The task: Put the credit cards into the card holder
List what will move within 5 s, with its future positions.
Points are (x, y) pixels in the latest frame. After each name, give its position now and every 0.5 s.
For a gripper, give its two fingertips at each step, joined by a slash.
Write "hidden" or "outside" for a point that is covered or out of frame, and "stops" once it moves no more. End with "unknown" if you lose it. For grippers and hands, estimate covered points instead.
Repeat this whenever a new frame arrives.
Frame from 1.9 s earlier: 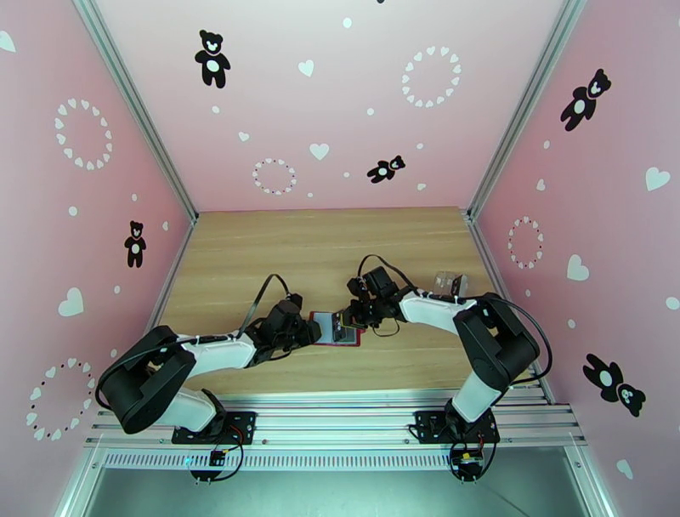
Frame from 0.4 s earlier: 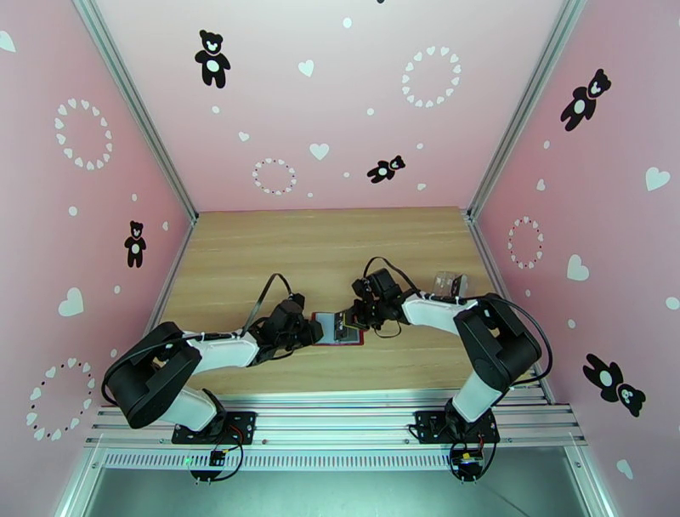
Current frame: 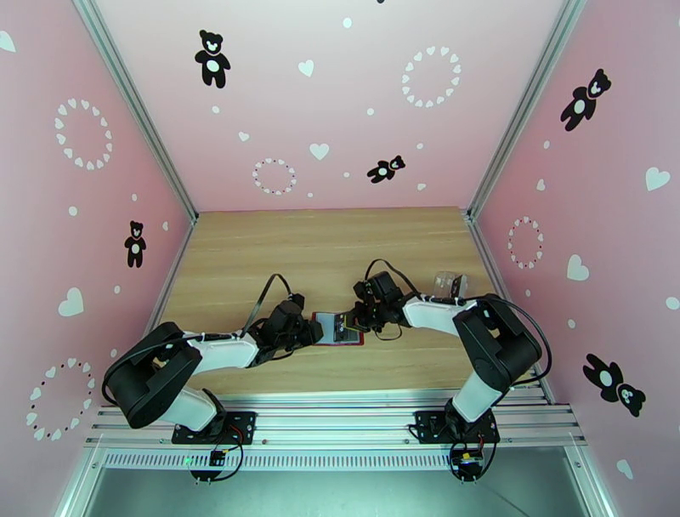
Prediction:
right gripper: (346, 320)/(347, 326) (346, 321)/(347, 326) (346, 321)/(347, 327) (346, 321)/(347, 326) (345, 321)/(346, 325) (343, 319)/(344, 325) (338, 319)/(339, 324) (335, 320)/(336, 325) (333, 321)/(334, 326) (330, 322)/(332, 328) (327, 323)/(330, 329)

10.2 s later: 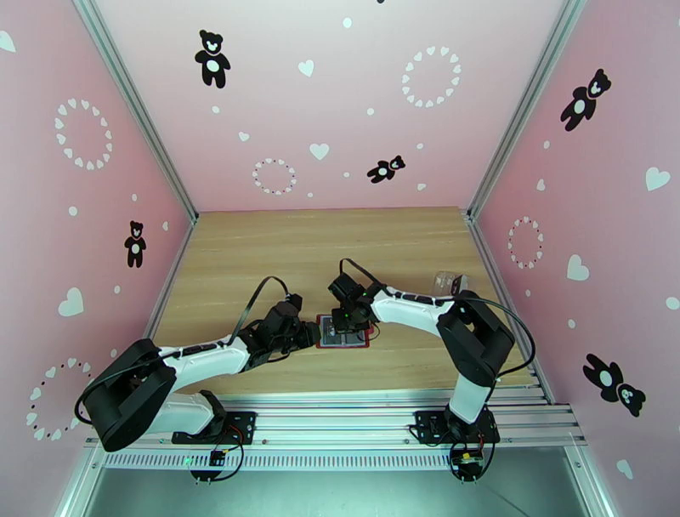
left gripper: (319, 328)/(320, 337) (319, 328)/(320, 337) (321, 328)/(322, 337) (321, 328)/(322, 337) (324, 326)/(325, 336) (326, 326)/(327, 337) (328, 327)/(329, 337) (329, 327)/(330, 337) (333, 325)/(334, 336) (341, 323)/(342, 333) (348, 321)/(350, 331)
right gripper: (334, 324)/(336, 330) (334, 324)/(336, 330) (334, 326)/(336, 331) (334, 326)/(336, 331) (334, 326)/(336, 331) (334, 326)/(336, 331) (334, 326)/(336, 331) (334, 326)/(336, 331) (336, 324)/(338, 330) (348, 320)/(350, 327) (365, 317)/(368, 324)

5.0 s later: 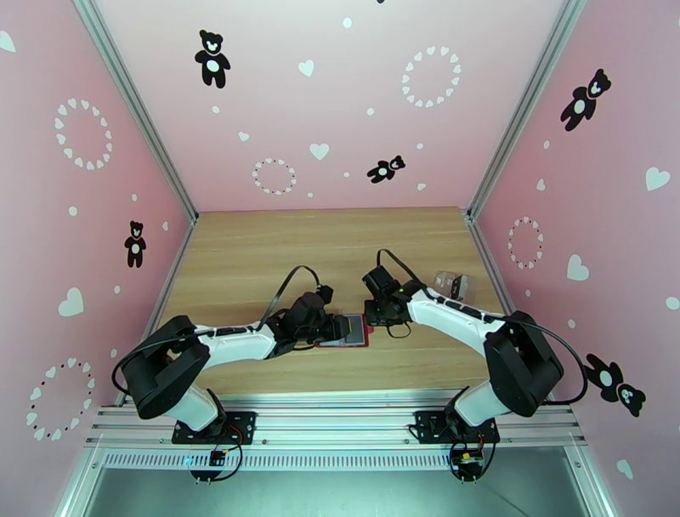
black credit card: (456, 287) (456, 287) hidden hidden hidden (448, 290) (436, 292) (428, 294) stops
clear plastic card stand: (449, 288) (449, 288) hidden (450, 291) (449, 291) (445, 292) (433, 294) (426, 295) (427, 295) (429, 295) (433, 297)
right gripper: (365, 317)/(368, 324) (371, 315)/(373, 322) (405, 297)/(408, 303) (438, 286)/(445, 291) (428, 284)/(438, 289) (421, 282)/(431, 286) (419, 283)/(431, 287) (419, 286)/(430, 289) (422, 289)/(431, 291) (427, 288)/(433, 289) (429, 284)/(433, 285)

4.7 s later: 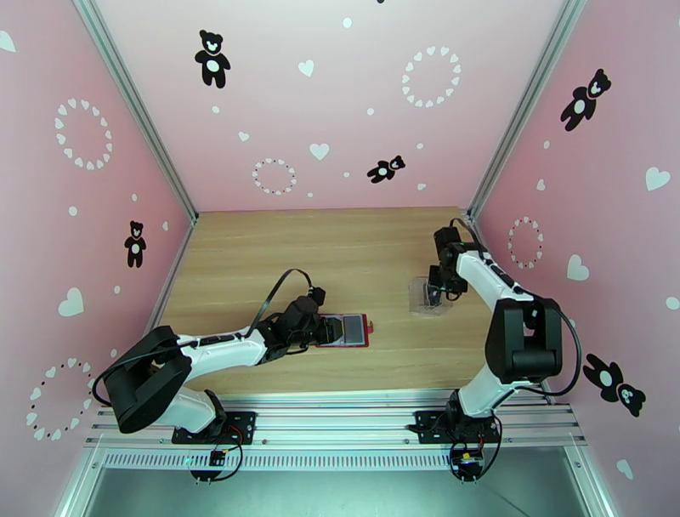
black credit card: (432, 293) (430, 287) (401, 294) (359, 320) (349, 326) stops
left gripper: (341, 323)/(342, 334) (340, 323)/(341, 334) (335, 324)/(336, 335) (330, 326)/(331, 336) stops
right gripper: (430, 286)/(435, 287) (428, 282)/(433, 283) (403, 290)/(407, 294) (364, 313)/(366, 318) (354, 317)/(355, 323) stops

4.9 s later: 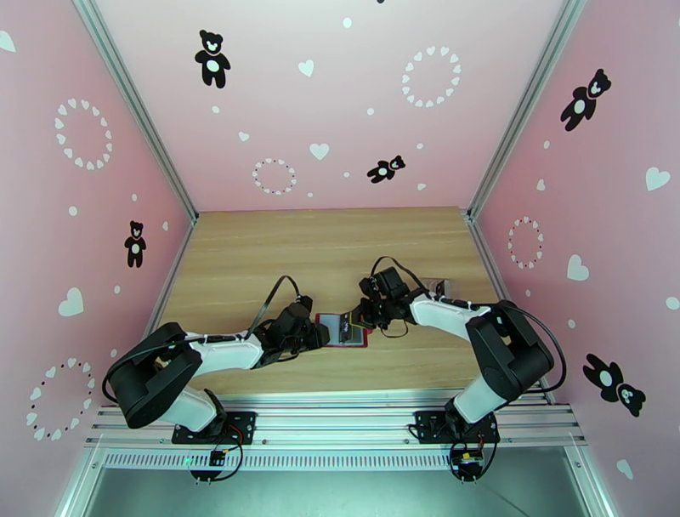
right gripper: (351, 318)/(352, 323) (351, 319)/(352, 324) (350, 320)/(351, 326) (350, 321)/(351, 327) (347, 321)/(348, 327) (344, 323)/(345, 328) (338, 323)/(339, 329) stops

